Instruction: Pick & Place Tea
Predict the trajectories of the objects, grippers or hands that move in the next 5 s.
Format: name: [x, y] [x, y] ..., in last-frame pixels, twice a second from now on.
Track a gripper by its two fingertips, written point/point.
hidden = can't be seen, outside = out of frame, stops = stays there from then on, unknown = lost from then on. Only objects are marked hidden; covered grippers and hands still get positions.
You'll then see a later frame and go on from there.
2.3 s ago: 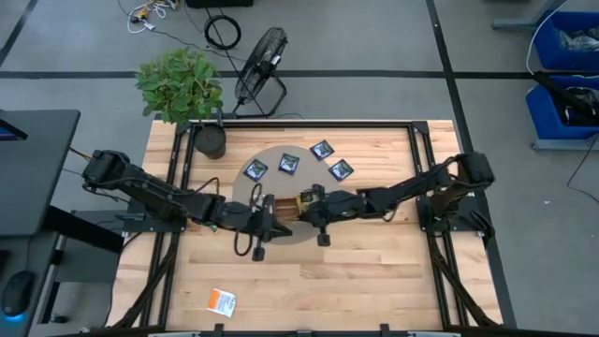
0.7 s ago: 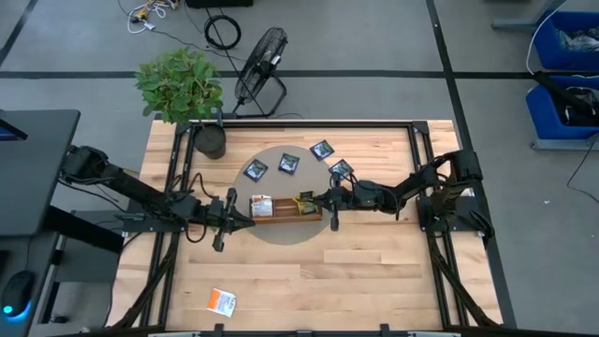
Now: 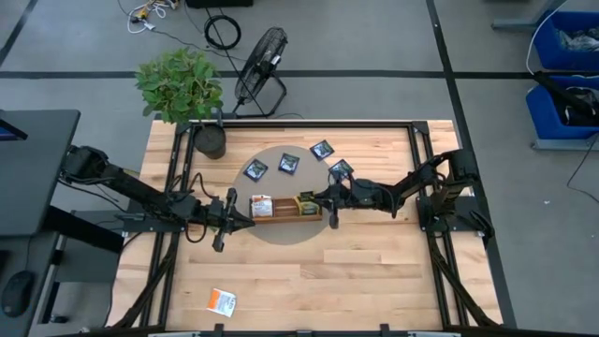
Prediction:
robot's left gripper: [255, 223]/[255, 224] [255, 223]/[255, 224] [255, 225]/[254, 226] [260, 225]/[259, 231] [248, 229]/[248, 240] [226, 214]/[231, 223] [226, 215]/[231, 224] [222, 211]/[228, 220] [223, 217]/[226, 221] [227, 222]/[227, 223] [236, 234]/[236, 234]

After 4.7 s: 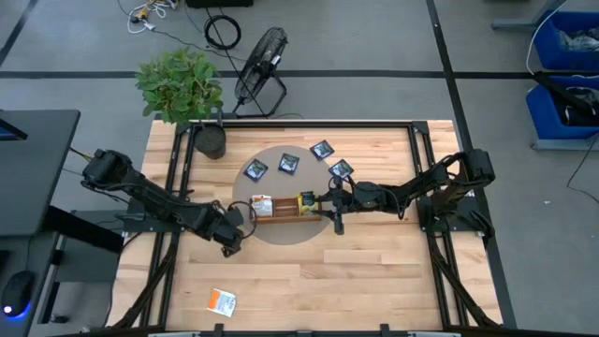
yellow and green tea bag: hidden hidden hidden [222, 233] hidden hidden hidden hidden [226, 242] [228, 245] [232, 249]
robot's left gripper: [231, 229]/[231, 229] [235, 231]/[235, 231] [221, 214]/[227, 225] [227, 220]/[232, 231] [232, 230]/[232, 231] [243, 241]/[243, 242] [237, 229]/[241, 242] [233, 228]/[238, 240] [235, 233]/[240, 246] [238, 236]/[242, 249] [240, 239]/[244, 252]

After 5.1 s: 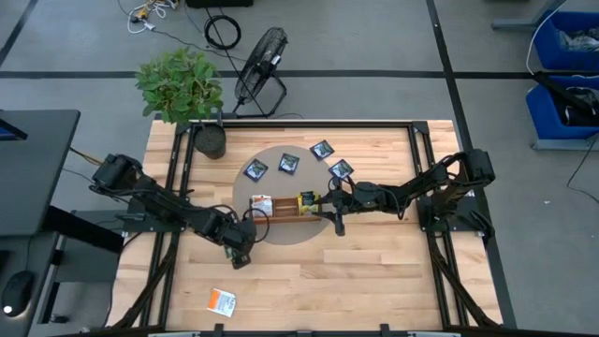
yellow and green tea bag: [233, 250] [243, 254] [260, 255] [272, 256] [273, 256] [276, 255] [283, 250] [292, 244] [303, 233] [305, 224] [305, 219]
robot's left gripper: [240, 241]/[243, 252] [255, 252]/[255, 252] [264, 254]/[264, 255] [278, 246]/[278, 246] [273, 249]/[272, 259] [270, 248]/[269, 264] [275, 257]/[275, 258] [291, 247]/[291, 248] [303, 232]/[303, 233] [302, 228]/[302, 229] [302, 226]/[302, 227]
robot's right gripper: [312, 214]/[312, 204] [312, 214]/[312, 204] [312, 214]/[312, 204] [314, 221]/[312, 211] [317, 222]/[316, 212] [317, 222]/[316, 212] [323, 237]/[320, 228] [323, 245]/[321, 237] [317, 242]/[317, 236] [313, 235]/[314, 229] [310, 228]/[312, 222]

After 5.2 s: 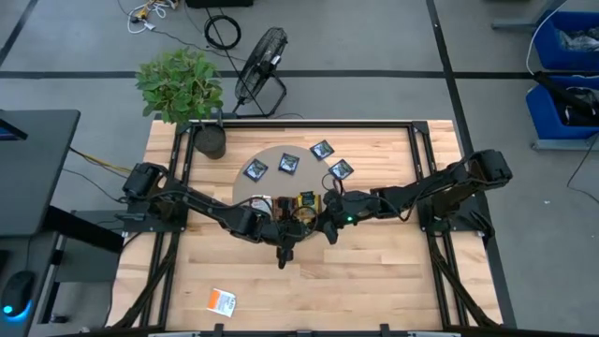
yellow and green tea bag: [305, 216] [305, 214] [305, 214] [309, 213] [314, 212] [314, 203] [311, 203] [308, 207] stops
robot's left gripper: [303, 224]/[303, 225] [303, 222]/[303, 223] [304, 221]/[304, 222] [300, 225]/[300, 235] [306, 240]/[305, 253] [292, 241]/[290, 255] [272, 230]/[270, 244] [270, 227]/[268, 241] stops
robot's right gripper: [308, 228]/[310, 222] [309, 224]/[312, 218] [309, 221]/[309, 220] [316, 218]/[316, 218] [324, 214]/[324, 214] [322, 204]/[322, 204] [318, 200]/[318, 200] [316, 203]/[316, 203] [315, 206]/[315, 206] [316, 206]/[316, 206] [315, 206]/[312, 203]

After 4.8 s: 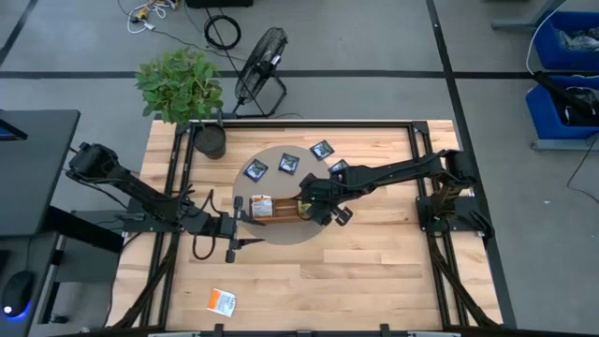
robot's left gripper: [266, 226]/[264, 240] [266, 226]/[264, 240] [267, 224]/[265, 238] [267, 222]/[266, 236] [267, 214]/[268, 228] [268, 213]/[268, 227] [268, 207]/[269, 221] stops
robot's right gripper: [316, 205]/[315, 204] [313, 206]/[306, 198] [305, 207]/[301, 197] [311, 202]/[308, 193] [320, 194]/[320, 185] [324, 195]/[323, 187] [332, 174]/[334, 167] [348, 162]/[355, 157] [348, 169]/[359, 163] [345, 172]/[355, 166] [348, 172]/[351, 169]

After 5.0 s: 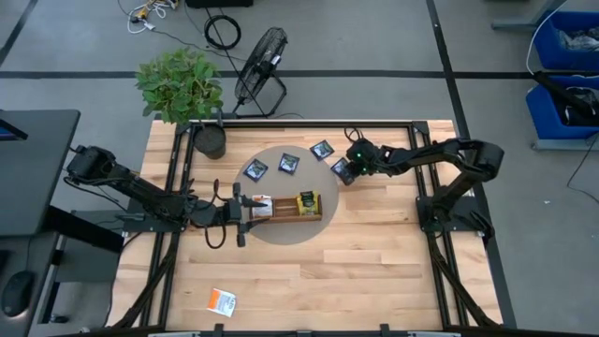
dark blue tea bag: [342, 168] [339, 167] [337, 165] [335, 164] [321, 174] [306, 183] [290, 193] [284, 199] [281, 204] stops
robot's left gripper: [268, 206]/[269, 219] [268, 206]/[269, 219] [268, 205]/[269, 218] [268, 205]/[269, 218] [268, 204]/[270, 217] [265, 205]/[265, 219] [247, 200]/[246, 213] stops
robot's right gripper: [348, 172]/[351, 169] [350, 167]/[350, 167] [346, 159]/[346, 159] [341, 160]/[341, 160] [327, 169]/[327, 169] [312, 176]/[312, 176] [292, 190]/[292, 190] [287, 193]/[287, 193] [286, 200]/[286, 200] [286, 198]/[286, 196] [284, 200]/[283, 191]

